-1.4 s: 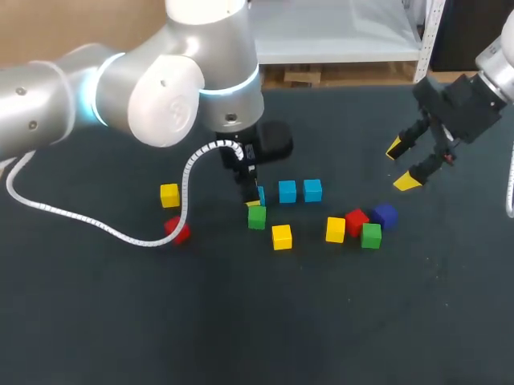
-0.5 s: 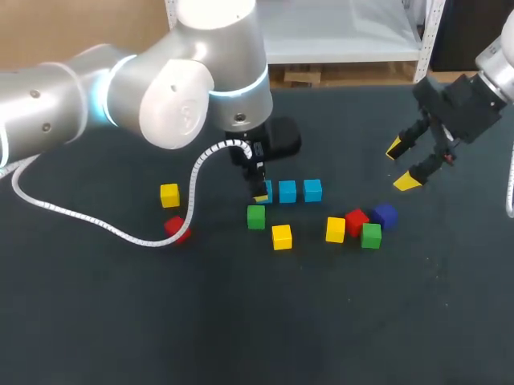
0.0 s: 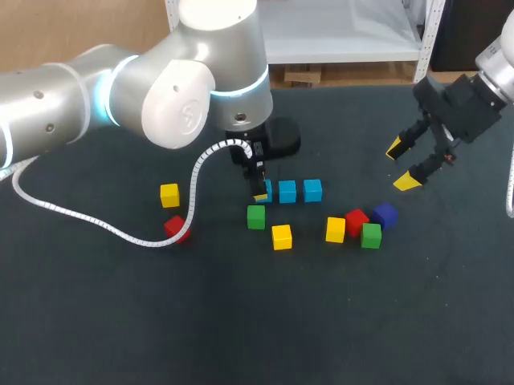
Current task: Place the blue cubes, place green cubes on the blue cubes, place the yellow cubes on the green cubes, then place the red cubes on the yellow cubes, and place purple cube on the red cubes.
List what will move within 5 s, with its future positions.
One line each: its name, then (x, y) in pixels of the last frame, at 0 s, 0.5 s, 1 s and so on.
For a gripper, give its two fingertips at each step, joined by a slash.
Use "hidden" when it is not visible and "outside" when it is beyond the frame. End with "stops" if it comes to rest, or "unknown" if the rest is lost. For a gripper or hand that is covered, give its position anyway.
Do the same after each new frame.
robot's left gripper: (260, 184)/(261, 196) (259, 184)/(260, 195) (258, 184)/(260, 195) (260, 185)/(262, 197) (261, 185)/(262, 197) (261, 185)/(262, 199) (256, 172)/(260, 206) (233, 154)/(236, 188) (196, 150)/(196, 186) (181, 151)/(178, 188) (192, 169)/(192, 207)

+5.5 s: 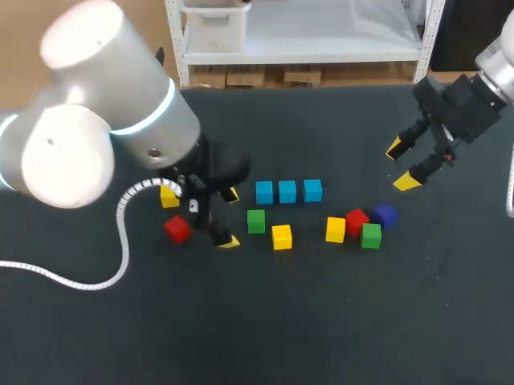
green cube: (256, 221) (256, 221) (256, 221) (256, 221) (257, 209) (263, 187) (273, 179) (274, 181) stops
robot's left gripper: (232, 200)/(232, 241) (245, 201)/(244, 242) (251, 205)/(250, 237) (250, 213)/(250, 226) (247, 203)/(247, 216) (256, 174)/(255, 188) (270, 171)/(270, 183) stops

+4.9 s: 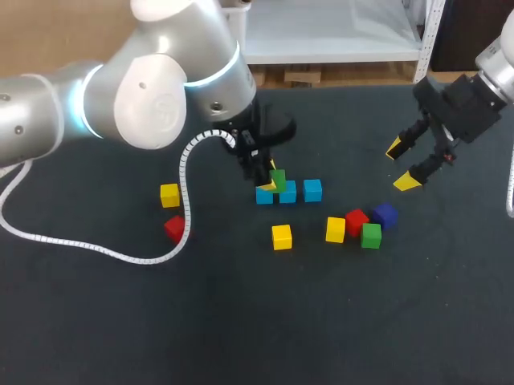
robot's left gripper: (271, 173)/(270, 185) (271, 174)/(270, 186) (270, 173)/(270, 185) (269, 173)/(269, 185) (269, 173)/(269, 185) (269, 166)/(269, 192) (255, 142)/(257, 178) (209, 140)/(211, 177) (180, 135)/(174, 173) (179, 134)/(169, 172) (179, 133)/(169, 172)

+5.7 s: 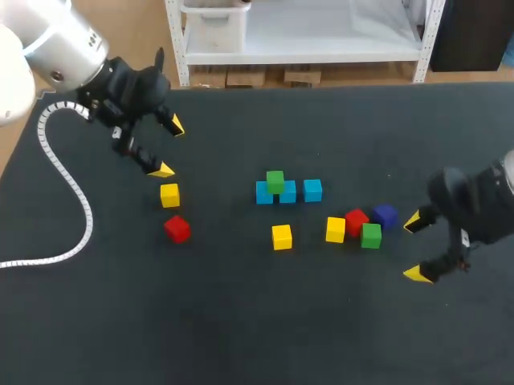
green cube: (371, 236) (371, 236) (371, 236) (371, 236) (371, 236) (371, 236) (371, 236) (372, 232) (371, 208) (349, 178) (316, 173)
purple cube: (385, 217) (385, 217) (383, 215) (375, 210) (368, 204) stops
robot's right gripper: (409, 273)/(409, 230) (408, 270)/(411, 227) (392, 262)/(393, 222) (375, 254)/(374, 216) (372, 253)/(369, 215) (371, 248)/(370, 225) (376, 248)/(375, 222) (376, 241)/(375, 227) (379, 214)/(379, 200) (353, 180)/(351, 167) (319, 175)/(316, 163)

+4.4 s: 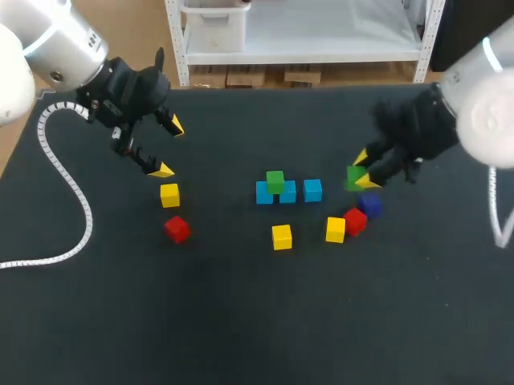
green cube: (356, 179) (320, 173) (305, 172) (302, 177) stops
robot's right gripper: (361, 183)/(360, 169) (324, 177)/(322, 164) (309, 175)/(307, 162) (305, 181)/(303, 169) (305, 183)/(303, 171) (306, 183)/(304, 171) (306, 184)/(304, 171) (305, 183)/(303, 171) (305, 183)/(303, 171) (305, 183)/(303, 171) (308, 192)/(303, 160)

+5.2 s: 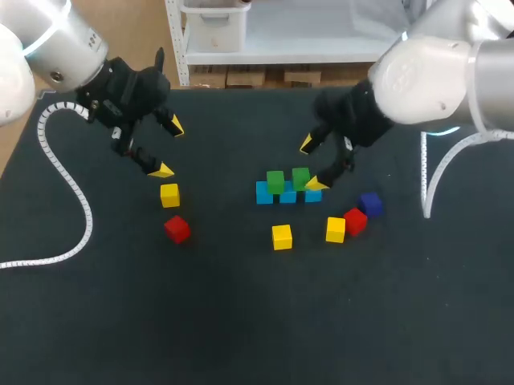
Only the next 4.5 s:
robot's left gripper: (179, 133)/(170, 172) (179, 133)/(170, 172) (179, 133)/(170, 172) (179, 133)/(170, 172) (179, 133)/(170, 172) (179, 133)/(170, 172) (207, 163)/(199, 202) (225, 191)/(221, 234) (260, 213)/(255, 256) (269, 217)/(269, 257)
robot's right gripper: (310, 186)/(306, 153) (347, 183)/(346, 150) (370, 198)/(368, 162) (382, 204)/(381, 166) (436, 209)/(428, 170) (455, 209)/(440, 171) stops

